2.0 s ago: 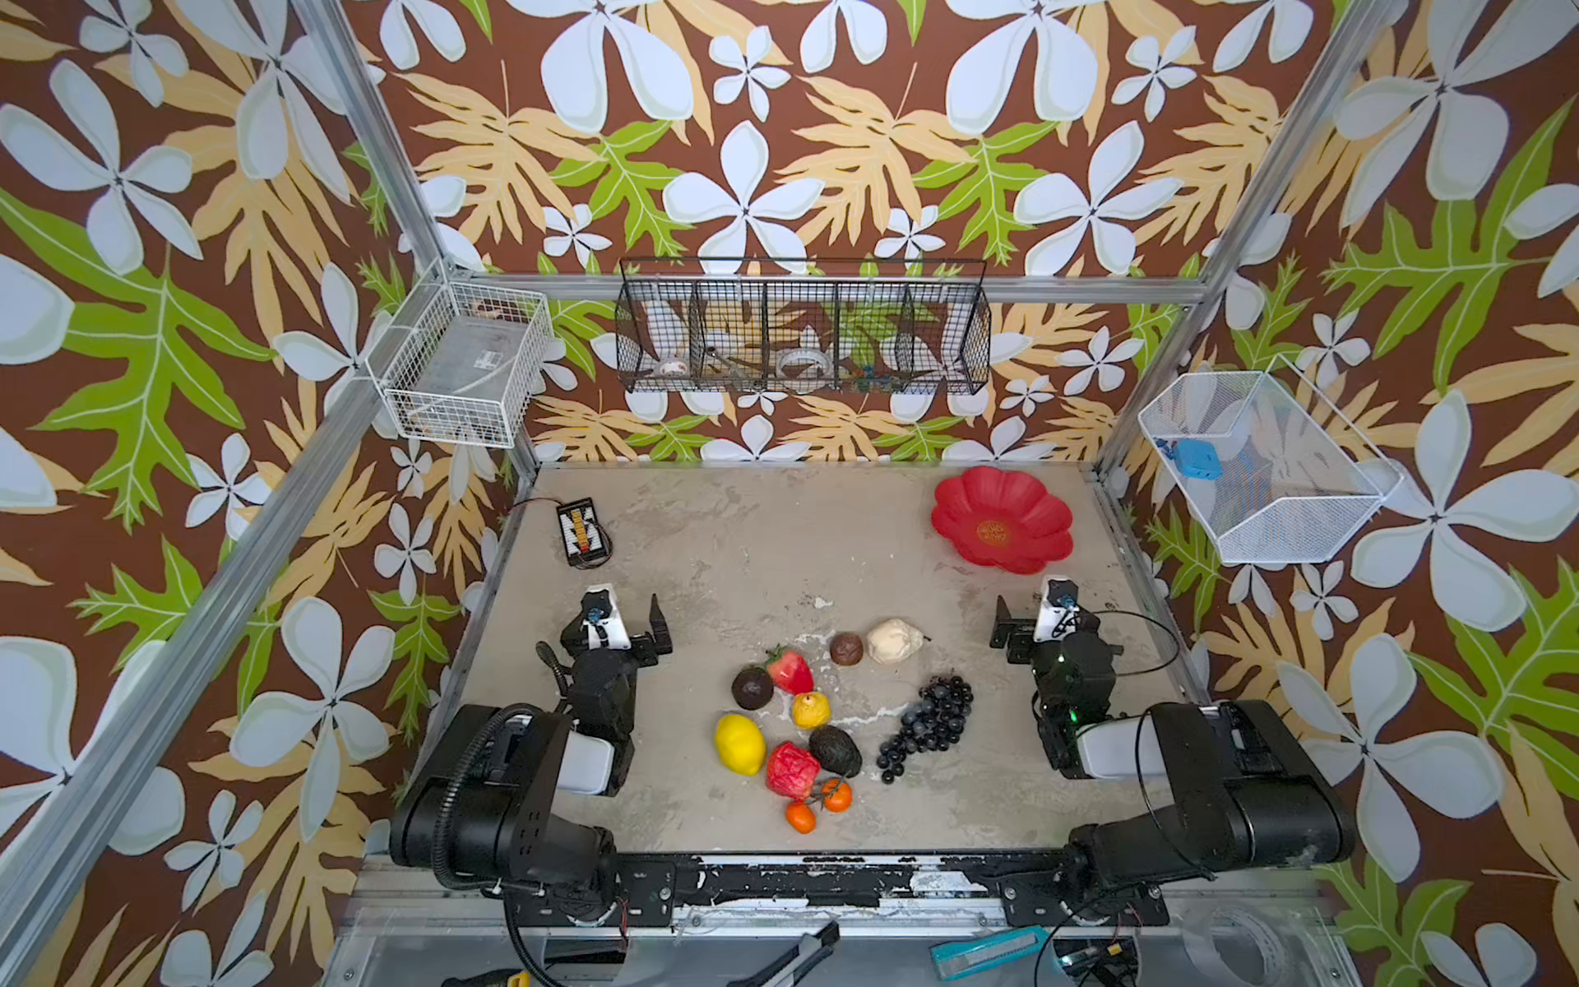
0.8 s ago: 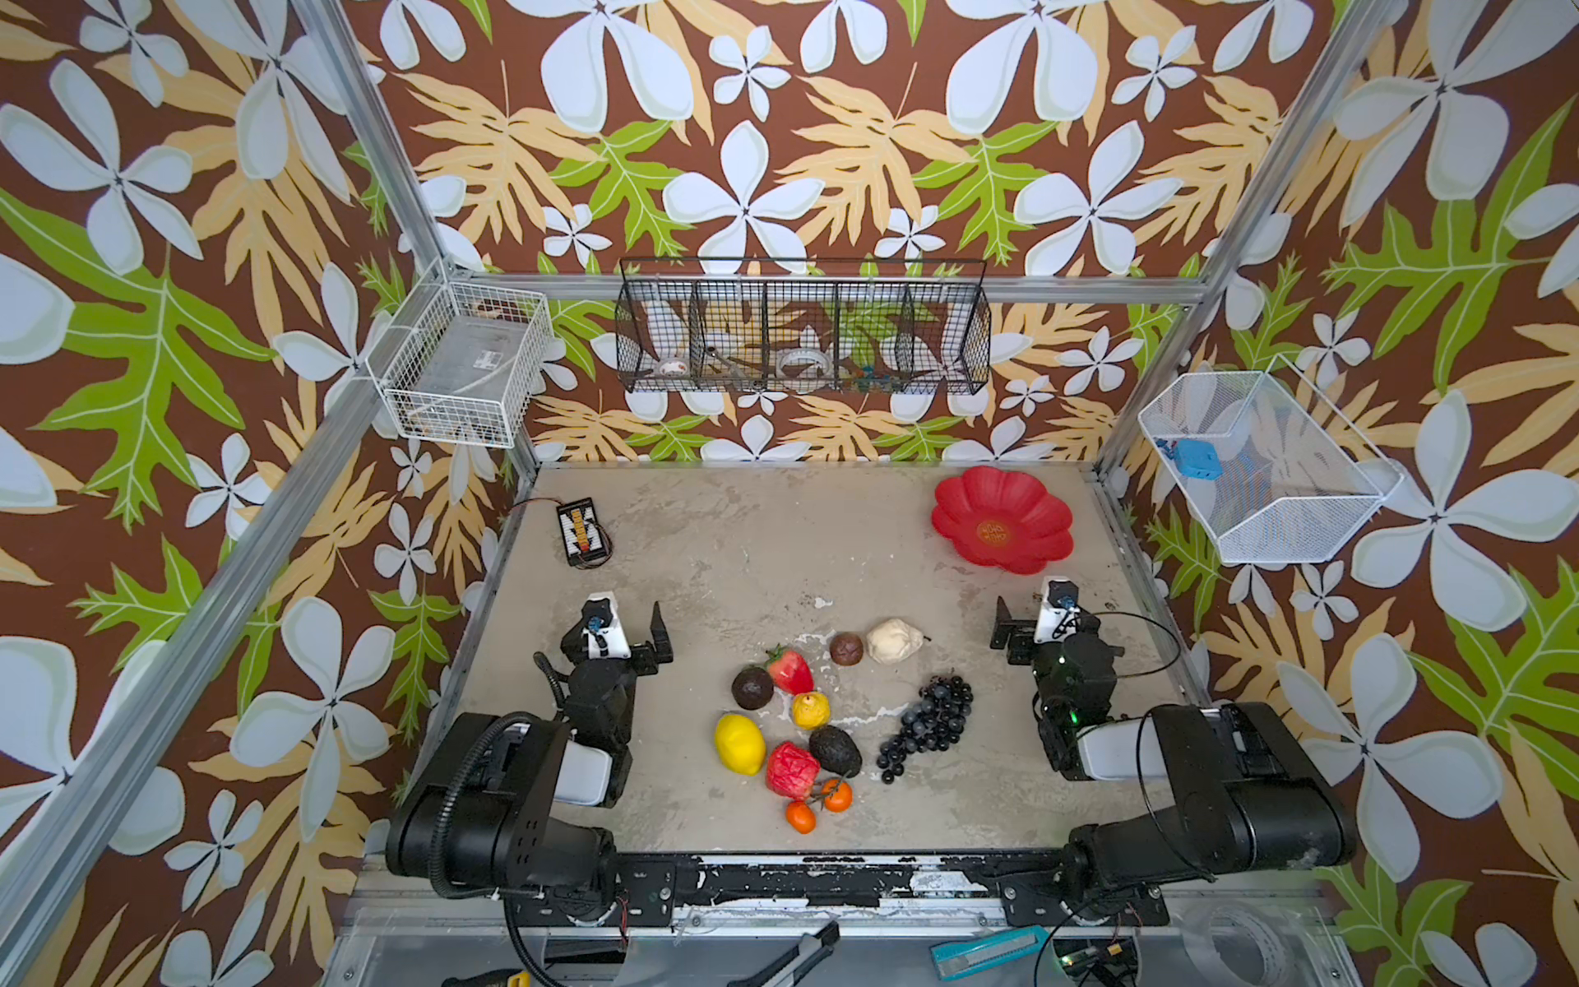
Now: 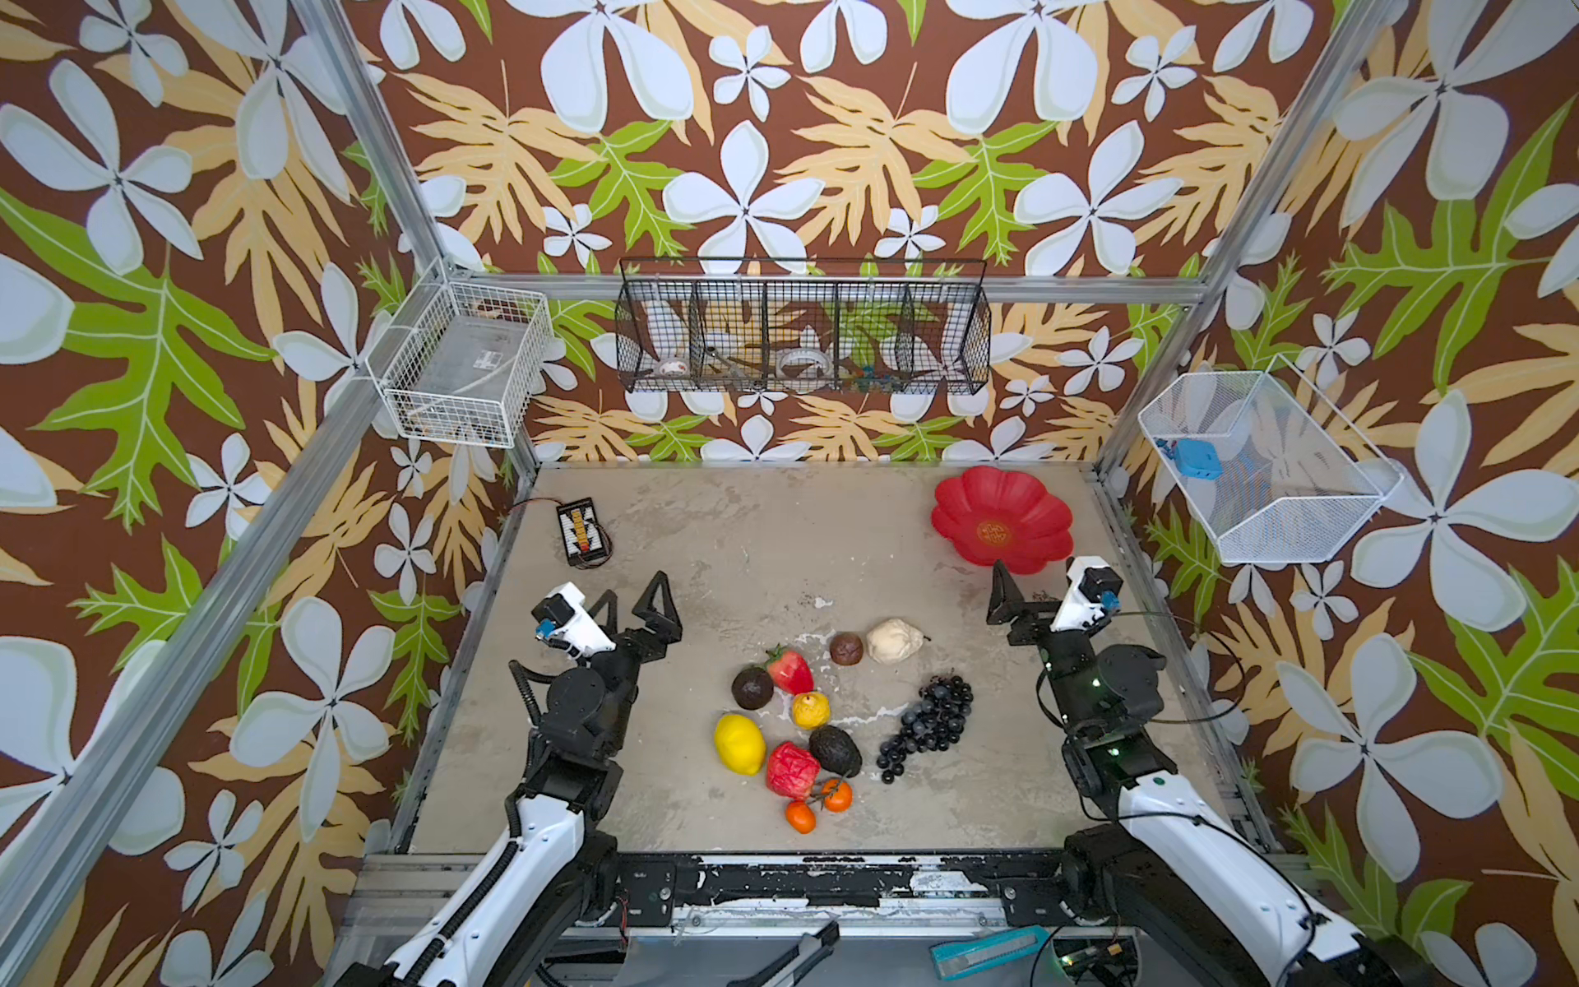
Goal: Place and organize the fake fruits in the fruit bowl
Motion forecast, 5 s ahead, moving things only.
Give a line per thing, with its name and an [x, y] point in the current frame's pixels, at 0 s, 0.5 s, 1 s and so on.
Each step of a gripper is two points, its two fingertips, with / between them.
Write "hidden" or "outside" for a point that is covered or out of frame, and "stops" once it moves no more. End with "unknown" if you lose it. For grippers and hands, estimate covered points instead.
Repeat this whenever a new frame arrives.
red flower-shaped bowl: [1002, 521] [1002, 521] [1002, 521] [1002, 521] [1005, 517] [995, 519] [931, 538] [866, 556] [832, 568] stops
robot's left gripper: [612, 592]/[661, 575] [663, 645]/[696, 626] [679, 669]/[725, 653] [680, 663]/[726, 656] [683, 663]/[728, 657] [682, 663]/[728, 657] [679, 660]/[726, 655] [664, 660]/[712, 652] [649, 666]/[698, 652] [654, 668]/[702, 655] [669, 671]/[716, 662]
robot's right gripper: [996, 564]/[1063, 562] [959, 570]/[1015, 572] [937, 543]/[994, 540] [941, 559]/[976, 552] [953, 559]/[966, 555] [955, 557]/[956, 557] [869, 571]/[870, 570] [797, 607]/[799, 606] [778, 620]/[792, 606] [816, 619]/[848, 598] [880, 645]/[933, 650]

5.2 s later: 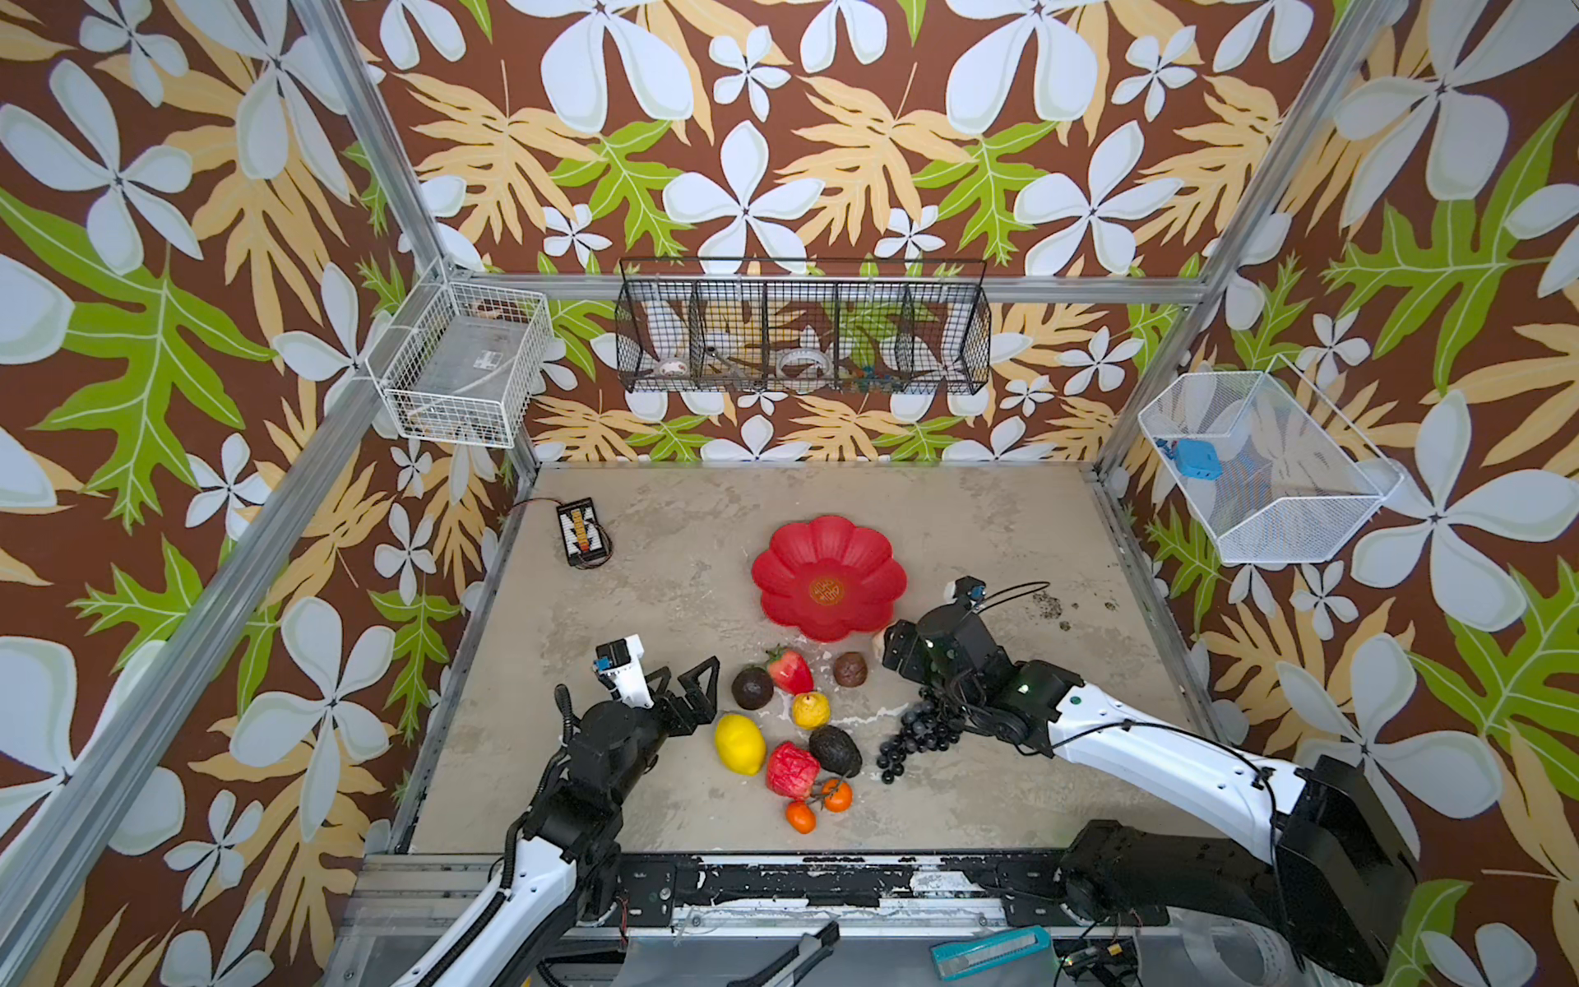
cream pear: hidden hidden hidden hidden hidden hidden hidden hidden [852, 636] [814, 663] [801, 669]
robot's left gripper: [669, 670]/[716, 661] [669, 669]/[715, 660] [669, 668]/[715, 660] [669, 670]/[716, 661] [669, 670]/[716, 661] [669, 670]/[716, 661] [669, 669]/[716, 661] [687, 670]/[730, 660] [745, 619]/[777, 609] [778, 620]/[801, 616] [783, 626]/[794, 624]
robot's right gripper: [888, 633]/[938, 652] [883, 630]/[927, 650] [880, 632]/[925, 654] [893, 634]/[939, 656] [888, 638]/[927, 654] [890, 633]/[926, 645] [888, 639]/[925, 651] [879, 624]/[915, 628] [823, 653]/[854, 629] [794, 684]/[825, 650] [780, 691]/[810, 657]

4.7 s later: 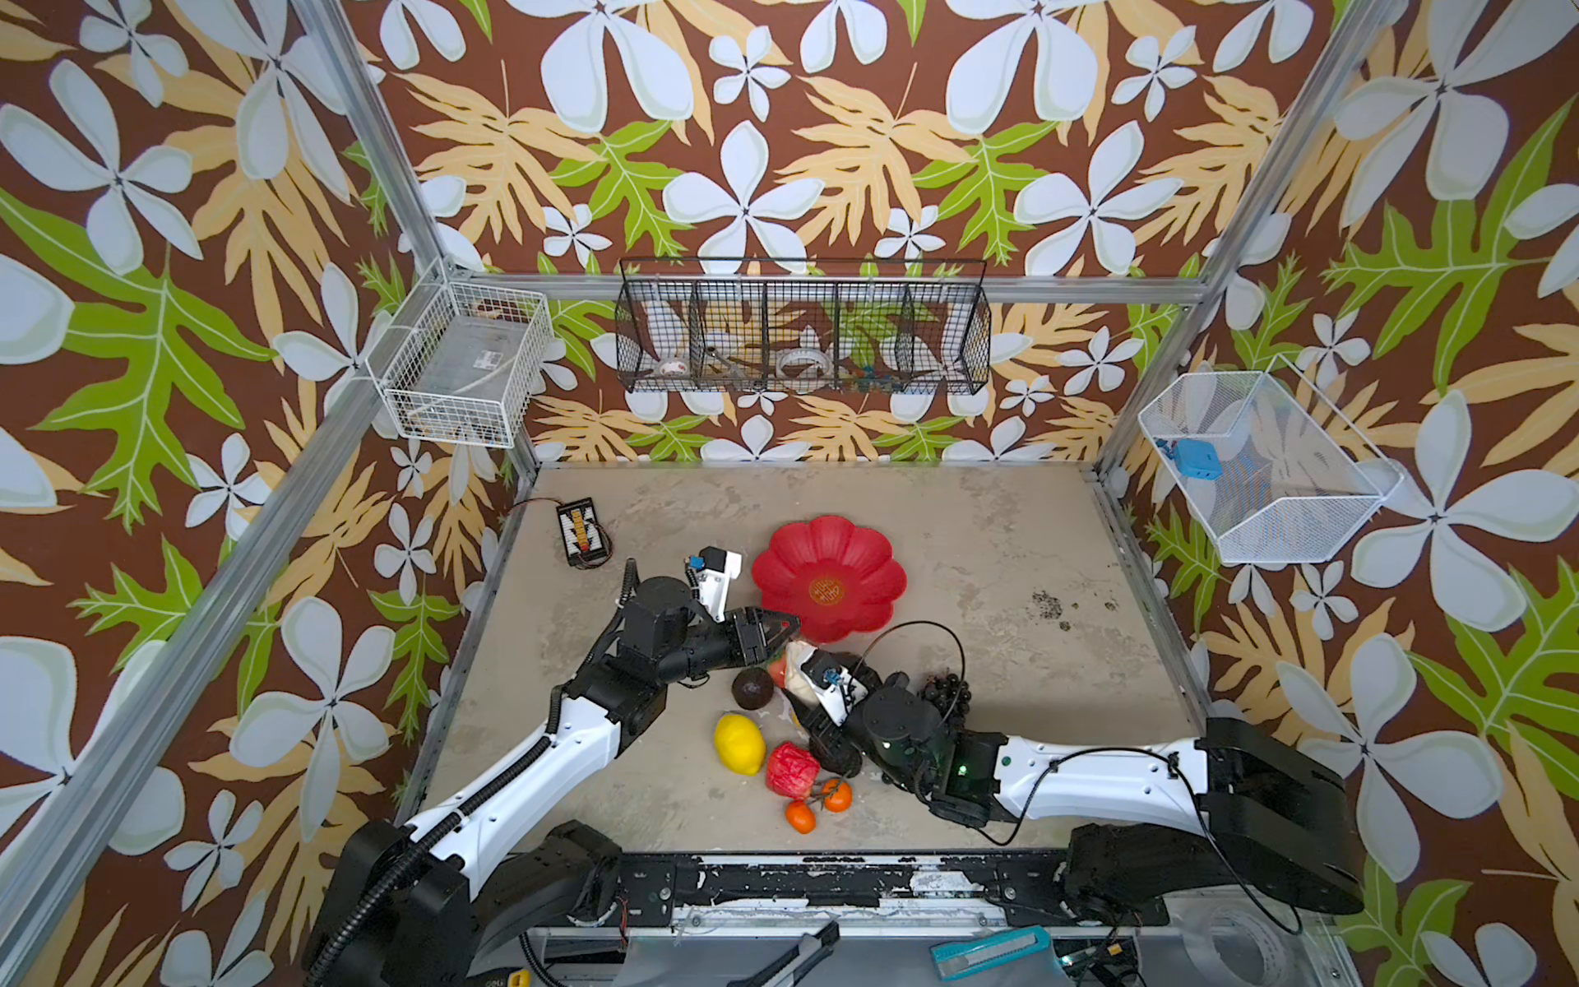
cream pear: [804, 669] [799, 669] [798, 669] [797, 669] [796, 659] [794, 609] [804, 559] stops
robot's left gripper: [781, 624]/[799, 621] [783, 629]/[793, 627] [784, 631]/[791, 629] [787, 631]/[789, 631] [787, 627]/[789, 627] [789, 562]/[792, 561] [800, 510]/[802, 509] [803, 517]/[805, 516] [799, 521]/[802, 520] [790, 522]/[800, 518] [781, 513]/[803, 504]
robot's right gripper: [785, 689]/[815, 656] [782, 689]/[811, 657] [781, 691]/[811, 658] [778, 691]/[808, 658] [775, 692]/[817, 649] [855, 653]/[914, 626] [907, 652]/[971, 638] [929, 650]/[994, 641] stops

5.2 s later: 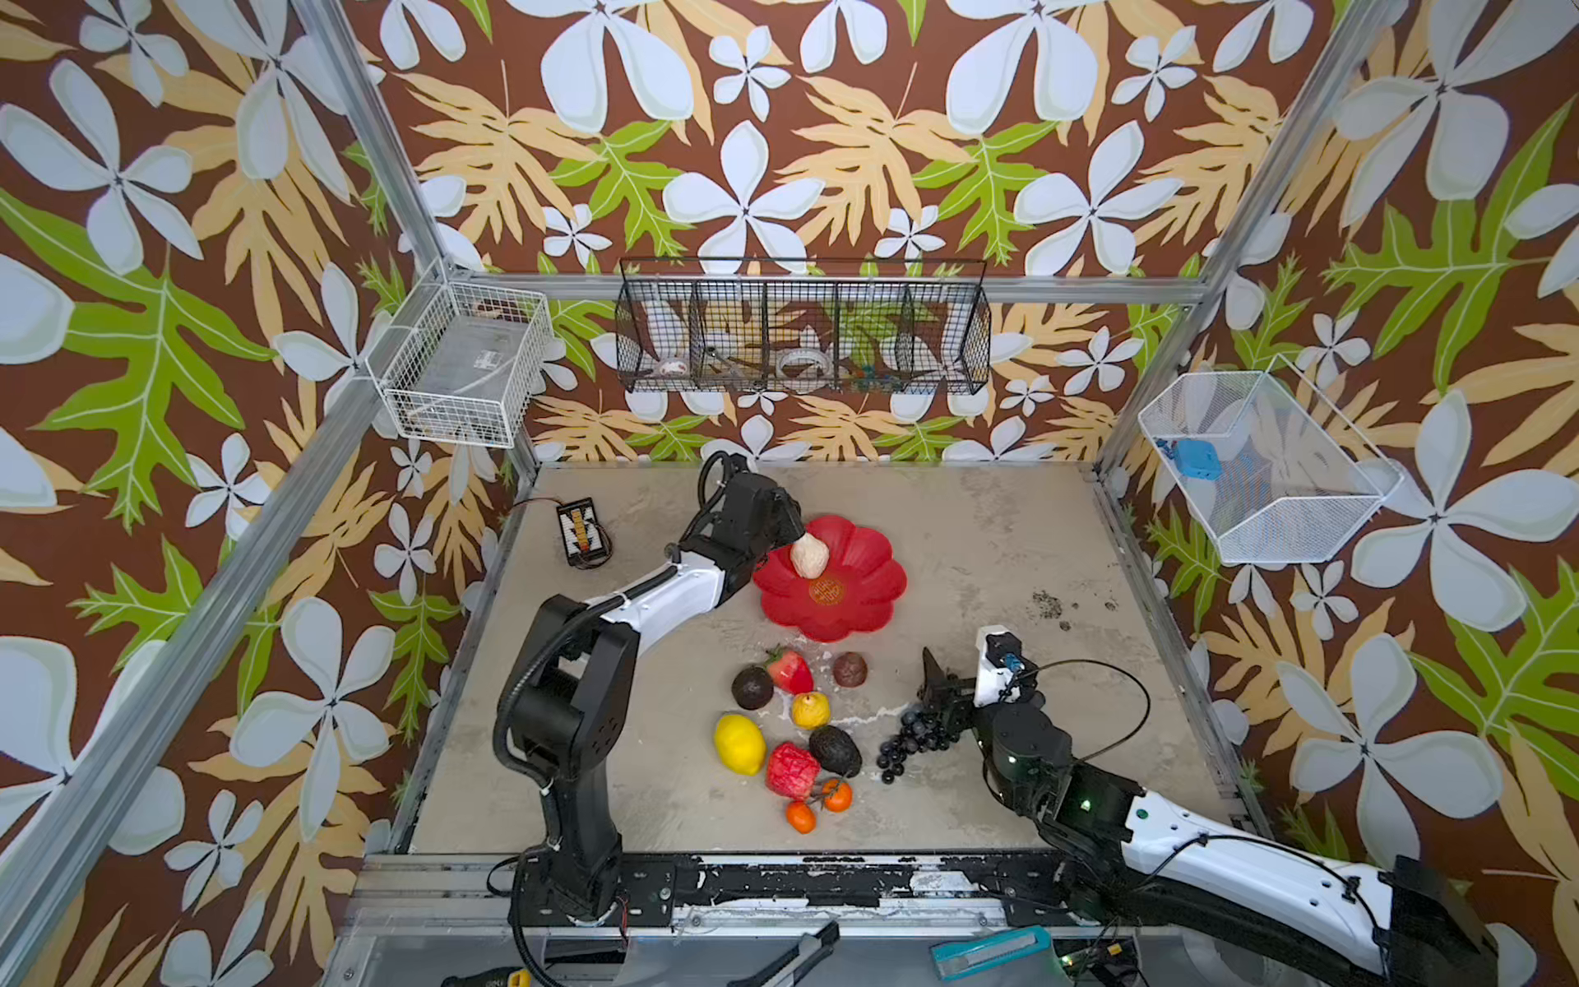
dark avocado: [834, 750] [834, 750] [834, 750] hidden hidden hidden [849, 743] [854, 687] [859, 651] [855, 661] [846, 668]
robot's left gripper: [771, 516]/[800, 505] [713, 612]/[742, 600] [694, 666]/[725, 661] [702, 674]/[737, 676] [709, 674]/[745, 679] [709, 672]/[744, 678] [706, 672]/[742, 676] [713, 675]/[747, 681] [777, 686]/[807, 708] [811, 665]/[850, 700] [820, 660]/[859, 692]
robot's right gripper: [925, 651]/[990, 642] [891, 656]/[949, 639] [832, 743]/[873, 707] [831, 771]/[867, 733] [830, 769]/[864, 734] [820, 761]/[851, 733] [830, 746]/[858, 724] [832, 697]/[862, 681] [840, 647]/[867, 648] [836, 656]/[857, 667] [830, 661]/[850, 673]

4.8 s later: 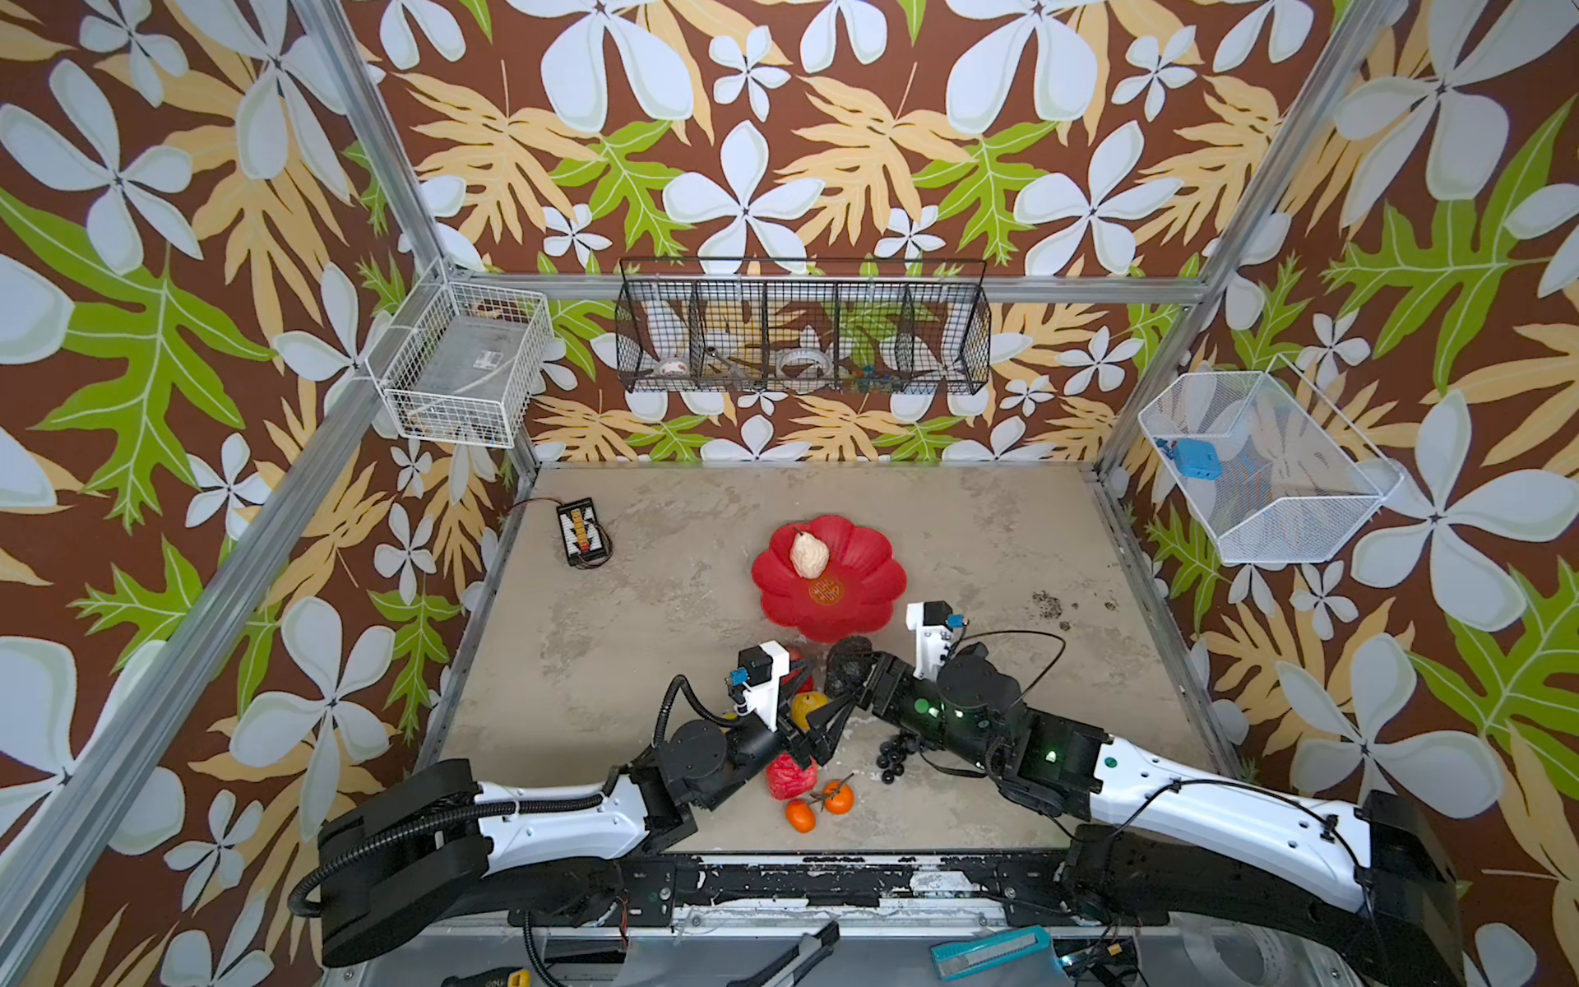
dark avocado: [849, 666] [843, 670] [837, 671] [834, 653] [827, 621] hidden hidden hidden hidden hidden hidden
robot's left gripper: [817, 659]/[856, 693] [821, 658]/[859, 689] [824, 659]/[858, 687] [818, 655]/[853, 680] [817, 599]/[858, 617] [790, 575]/[831, 588] [768, 597]/[819, 607] [775, 586]/[823, 593] [773, 585]/[812, 597] [771, 581]/[799, 598] [767, 565]/[786, 591]
robot's right gripper: [832, 658]/[852, 669] [826, 663]/[844, 675] [818, 668]/[837, 679] [820, 660]/[851, 678] [923, 654]/[971, 663] [962, 680]/[1011, 689] [936, 689]/[988, 691] stops

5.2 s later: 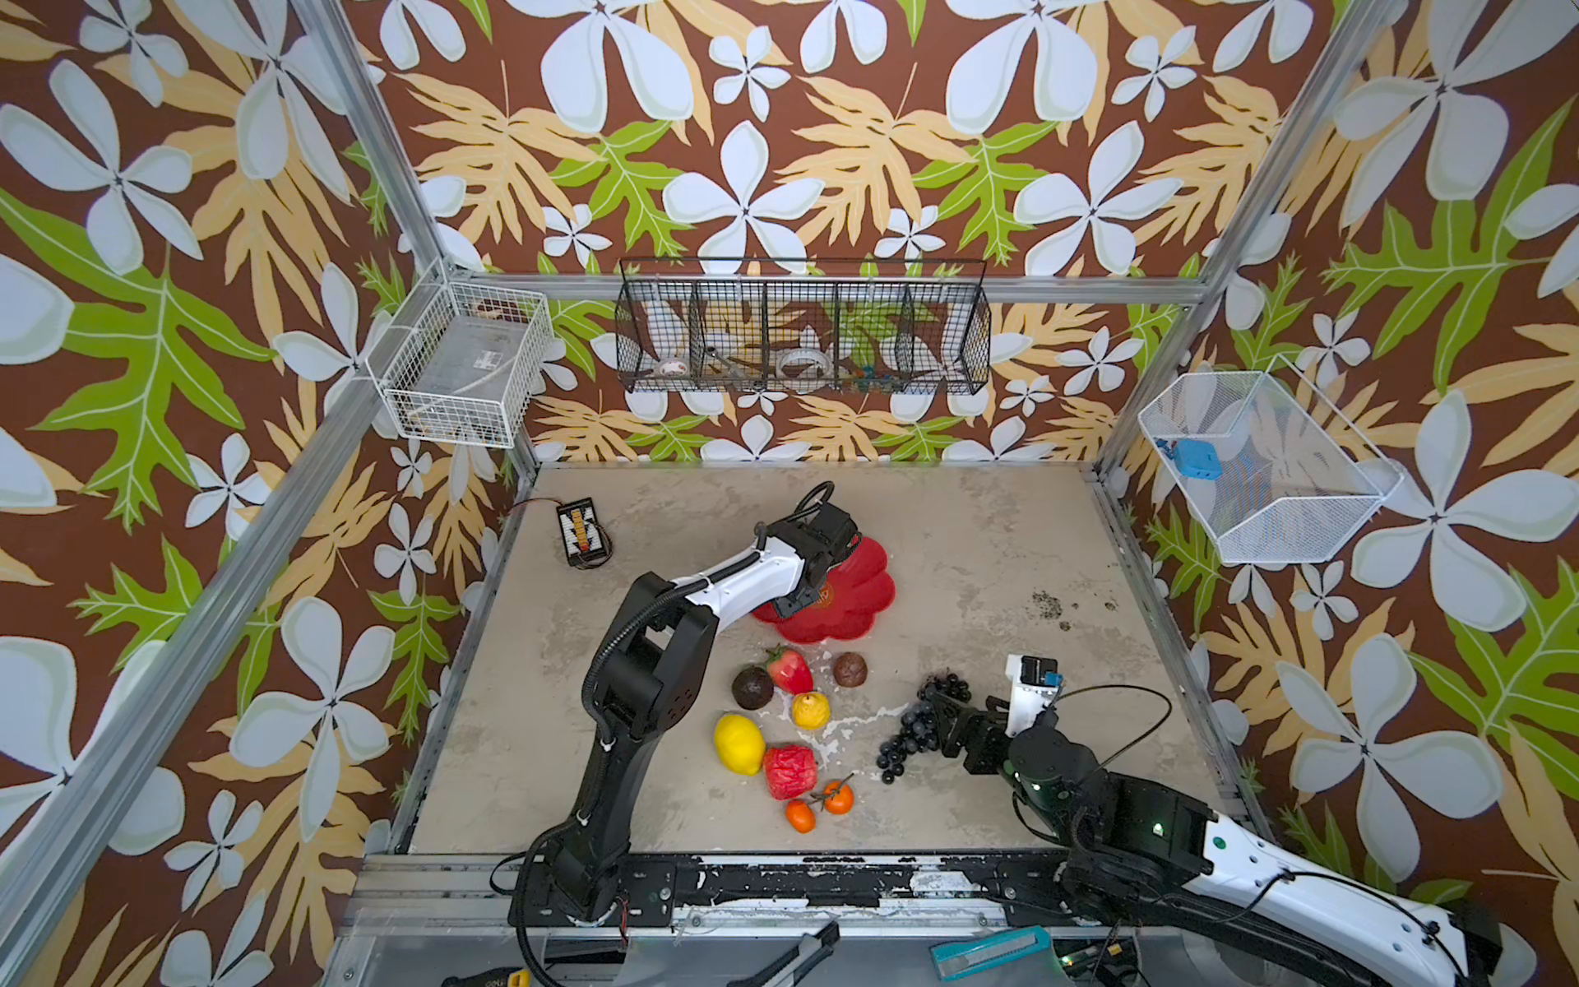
robot's left gripper: [768, 569]/[784, 598] [771, 554]/[783, 589] [766, 545]/[780, 583] [762, 527]/[788, 561] [704, 600]/[750, 597] [664, 649]/[707, 642] [665, 655]/[709, 652] stops
robot's right gripper: [933, 699]/[983, 702] [933, 702]/[983, 705] [932, 702]/[983, 705] [922, 696]/[974, 697] [865, 618]/[911, 623] [801, 589]/[844, 596] [808, 580]/[853, 593] [805, 568]/[844, 578] [809, 561]/[840, 562] [793, 548]/[821, 538] [783, 554]/[812, 541]

